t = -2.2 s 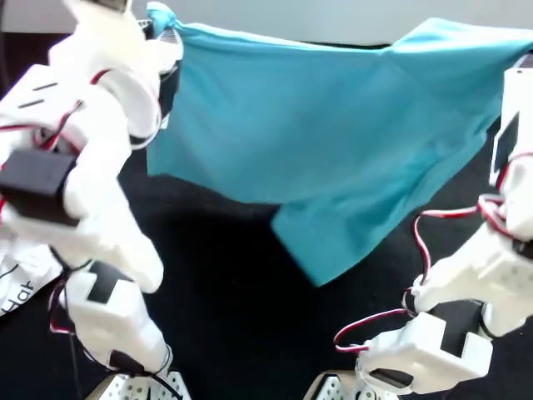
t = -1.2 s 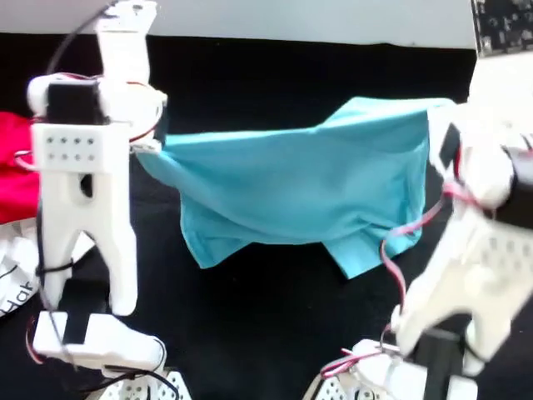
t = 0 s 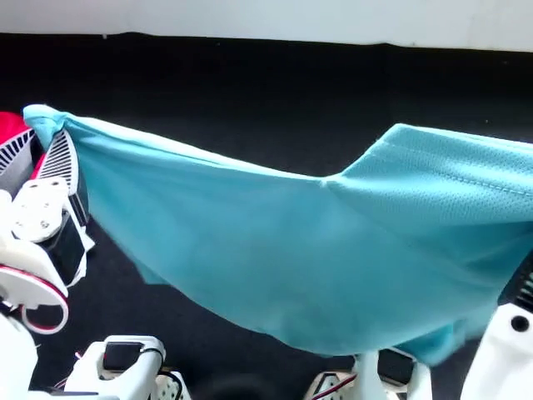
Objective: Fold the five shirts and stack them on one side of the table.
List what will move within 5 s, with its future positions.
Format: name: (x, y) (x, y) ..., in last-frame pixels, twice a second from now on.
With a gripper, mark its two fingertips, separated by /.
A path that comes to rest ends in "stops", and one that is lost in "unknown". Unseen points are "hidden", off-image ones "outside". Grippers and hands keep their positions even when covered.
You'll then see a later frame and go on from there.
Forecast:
turquoise shirt: (316, 233) (302, 202) (287, 171) (273, 192) (274, 216) (277, 227) stops
left gripper: (37, 128)/(62, 130) (83, 104)/(100, 106) (129, 80)/(137, 82) (148, 109)/(155, 111) (148, 150)/(155, 152) (143, 185)/(150, 187) (147, 223)/(154, 225) (153, 232)/(160, 233) (140, 223)/(161, 225) (140, 208)/(159, 210) (143, 191)/(157, 192)
right gripper: (530, 252)/(531, 255) (487, 152)/(493, 154) (444, 53)/(454, 53) (384, 99)/(391, 99) (369, 152)/(376, 152) (375, 187)/(381, 188) (373, 245)/(380, 246) (376, 270)/(383, 272) (378, 264)/(397, 268) (377, 239)/(394, 242) (375, 209)/(388, 211)

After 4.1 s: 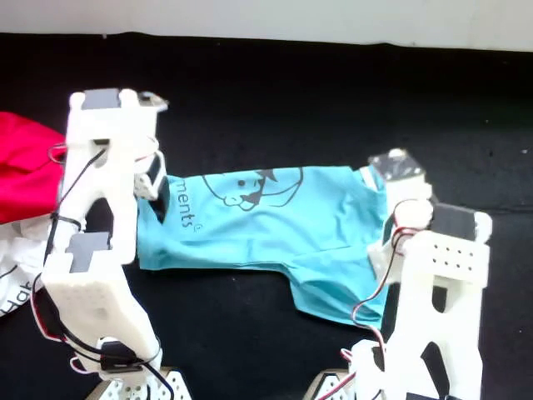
turquoise shirt: (279, 232) (279, 231) (279, 230) (279, 229) (279, 229) (279, 229) (279, 229) (279, 229) (279, 230) (278, 229) (269, 217)
left gripper: (137, 222)/(162, 223) (140, 205)/(159, 206) (144, 188)/(156, 189) (147, 171)/(153, 172) (147, 204)/(154, 205) (148, 230)/(155, 232) (150, 232)/(157, 234) stops
right gripper: (379, 263)/(400, 267) (377, 233)/(393, 236) (375, 203)/(386, 205) (373, 173)/(380, 174) (357, 220)/(364, 219) (343, 262)/(352, 259) (336, 288)/(352, 281) (331, 308)/(350, 299) (331, 307)/(343, 301) (333, 299)/(339, 296) (337, 236)/(343, 233)

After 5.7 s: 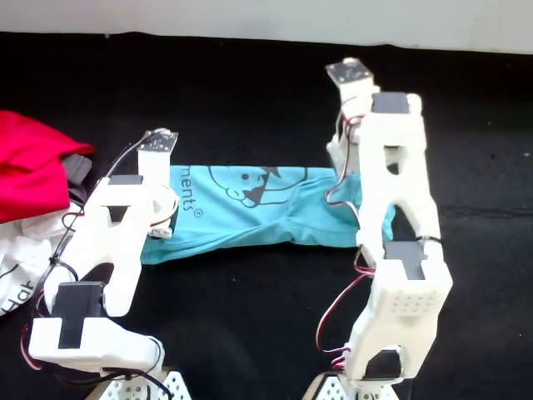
turquoise shirt: (266, 209) (266, 209) (266, 209) (266, 209) (266, 209) (266, 209) (266, 209) (264, 209) (235, 206) (225, 205) (271, 204)
left gripper: (152, 234)/(158, 236) (152, 234)/(158, 236) (152, 234)/(158, 236) (152, 234)/(158, 236) (152, 234)/(158, 236) (137, 213)/(146, 216) (132, 220)/(159, 221) (143, 219)/(158, 219) (116, 207)/(123, 207) (123, 193)/(130, 193) (252, 182)/(258, 185)
right gripper: (346, 173)/(354, 171) (333, 180)/(346, 177) (362, 187)/(371, 186) (372, 203)/(379, 203) (376, 234)/(383, 234) (392, 221)/(399, 222) (390, 253)/(397, 253) (391, 278)/(397, 280) (396, 292)/(403, 293) (400, 295)/(406, 297) (400, 295)/(406, 297)

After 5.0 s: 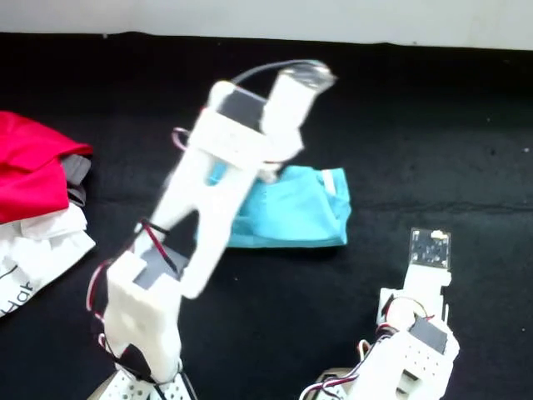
turquoise shirt: (271, 204) (281, 202) stops
left gripper: (252, 182)/(258, 185) (291, 192)/(298, 196) (267, 178)/(282, 185) (288, 207)/(299, 213) (303, 223)/(310, 227) (307, 227)/(314, 232) (293, 201)/(300, 205) (313, 186)/(319, 190) (312, 190)/(318, 194) (269, 180)/(276, 183) (227, 170)/(233, 172)
right gripper: (400, 295)/(406, 297) (400, 295)/(406, 297) (400, 295)/(406, 297) (400, 295)/(406, 297) (400, 295)/(406, 297) (400, 295)/(406, 297) (400, 295)/(406, 297) (400, 295)/(406, 297) (391, 289)/(398, 291) (377, 280)/(383, 281) (362, 271)/(369, 271)

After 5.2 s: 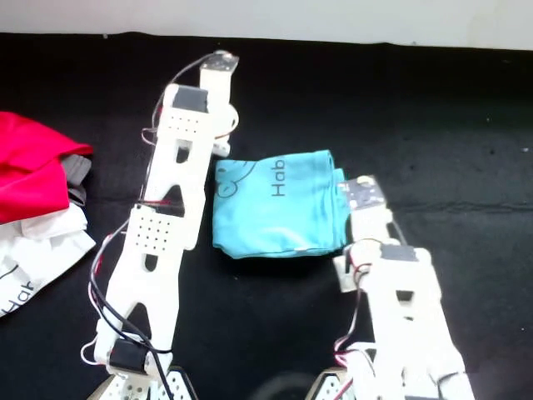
turquoise shirt: (281, 206) (281, 206) (285, 215) (281, 214) (281, 214) (282, 214) (284, 214) (284, 214) (283, 212) (304, 195) (365, 161)
left gripper: (210, 166)/(217, 168) (229, 168)/(236, 169) (227, 176)/(233, 177) (207, 166)/(213, 168) (218, 206)/(225, 209) (233, 237)/(240, 240) (233, 239)/(239, 242) (194, 217)/(200, 220) (150, 210)/(156, 211) (141, 230)/(148, 230) (142, 231)/(148, 231)
right gripper: (356, 267)/(363, 267) (336, 235)/(343, 234) (341, 252)/(348, 252) (361, 231)/(367, 230) (346, 183)/(352, 182) (321, 170)/(327, 169) (332, 181)/(339, 181) (331, 188)/(344, 186) (323, 198)/(338, 196) (346, 184)/(353, 183) (408, 149)/(415, 150)

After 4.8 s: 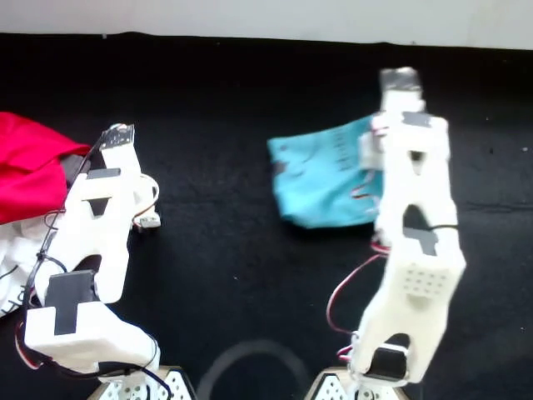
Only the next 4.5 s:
turquoise shirt: (336, 173) (408, 143) (423, 140) stops
red shirt: (25, 167) (25, 167) (25, 167) (25, 167) (25, 168) (25, 169) (39, 173) (111, 185) (183, 198) (235, 208)
left gripper: (142, 231)/(148, 231) (142, 231)/(148, 231) (142, 231)/(148, 231) (142, 231)/(148, 231) outside outside outside outside outside (197, 168)/(204, 171)
right gripper: (381, 160)/(388, 160) (449, 133)/(456, 134) (464, 122)/(472, 123) (444, 114)/(471, 118) (417, 126)/(444, 127) (390, 137)/(417, 136) (369, 153)/(397, 150) (375, 182)/(403, 181) (381, 212)/(409, 212) (367, 242)/(396, 241)

